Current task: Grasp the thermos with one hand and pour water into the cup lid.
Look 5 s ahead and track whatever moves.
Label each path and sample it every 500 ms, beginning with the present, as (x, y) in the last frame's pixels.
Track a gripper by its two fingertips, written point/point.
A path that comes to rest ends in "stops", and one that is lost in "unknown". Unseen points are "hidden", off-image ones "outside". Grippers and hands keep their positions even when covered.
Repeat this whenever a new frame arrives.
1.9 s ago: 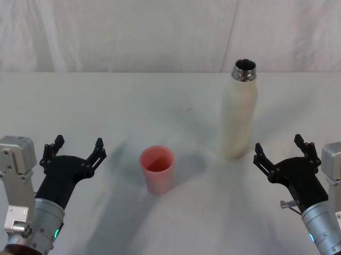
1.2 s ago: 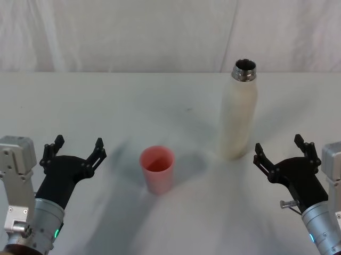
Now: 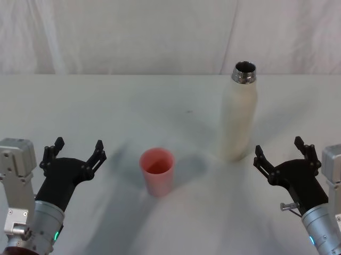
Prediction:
robot's right gripper: (257, 143)/(294, 135) (247, 139)/(284, 131) (236, 133)/(270, 125) (226, 124)/(260, 117) (219, 118)/(253, 111) (221, 116)/(254, 109) (225, 115)/(258, 107) (224, 112)/(257, 105) (223, 111)/(255, 103) (219, 109)/(251, 101) (217, 108)/(248, 100)

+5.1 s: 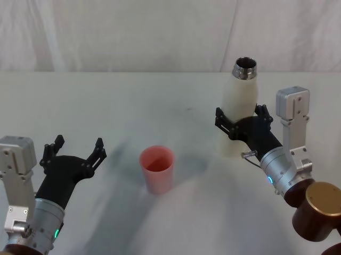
cream thermos with steel neck: (239, 108) (239, 109) (240, 106) (242, 101) (242, 100) (242, 100) (242, 98) (242, 98) (242, 98) (239, 99) (230, 101)
robot's right gripper: (217, 108)/(248, 100) (217, 108)/(247, 101) (216, 104)/(247, 95) (219, 98)/(252, 90) (219, 98)/(252, 90) (219, 98)/(252, 90) (219, 98)/(252, 90) (219, 98)/(251, 90) (219, 98)/(251, 90) (219, 102)/(252, 88) (212, 108)/(242, 85)

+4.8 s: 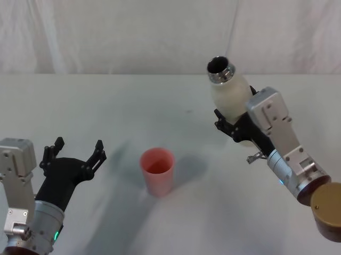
cream thermos with steel neck: (234, 100) (222, 104) (221, 111) (220, 119) (219, 121) (221, 120) (221, 119) (221, 118) (221, 116) (221, 115) (221, 112)
robot's right gripper: (214, 107)/(245, 86) (206, 116)/(233, 89) (205, 126)/(227, 96) (203, 133)/(219, 103) (202, 134)/(214, 106) (204, 134)/(212, 106) (205, 133)/(212, 105) (205, 131)/(212, 103) (206, 130)/(213, 102) stops

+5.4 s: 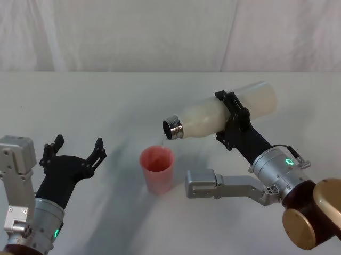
cream thermos with steel neck: (222, 110) (221, 108) (221, 109) (221, 109) (216, 109) (216, 106) (227, 100) (232, 100) (236, 102) (237, 104) (234, 107)
robot's right gripper: (206, 127)/(212, 99) (206, 125)/(211, 97) (206, 122)/(214, 93) (203, 120)/(217, 90) (198, 123)/(216, 92) (200, 118)/(226, 89) (205, 108)/(235, 86) (209, 106)/(240, 91) (215, 105)/(244, 93) (217, 105)/(246, 94) (213, 108)/(242, 96)

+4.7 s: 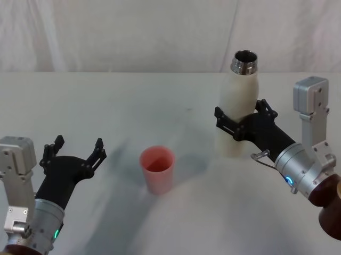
cream thermos with steel neck: (237, 105) (232, 108) (227, 107) (226, 108) (226, 109) (227, 110) (227, 110) (229, 111) (233, 112) stops
robot's right gripper: (216, 107)/(245, 95) (211, 107)/(240, 96) (207, 107)/(235, 96) (207, 108)/(235, 97) (207, 110)/(235, 99) (207, 112)/(235, 102) (206, 113)/(235, 102) (210, 114)/(239, 103) (218, 116)/(248, 106) (228, 120)/(259, 110) (239, 125)/(272, 115)

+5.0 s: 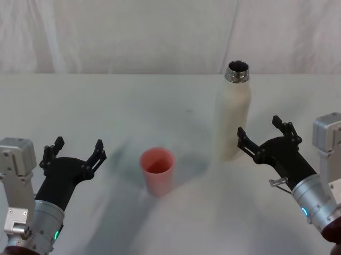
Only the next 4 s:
robot's right gripper: (239, 125)/(272, 115) (246, 132)/(282, 121) (250, 143)/(286, 134) (249, 149)/(285, 139) stops

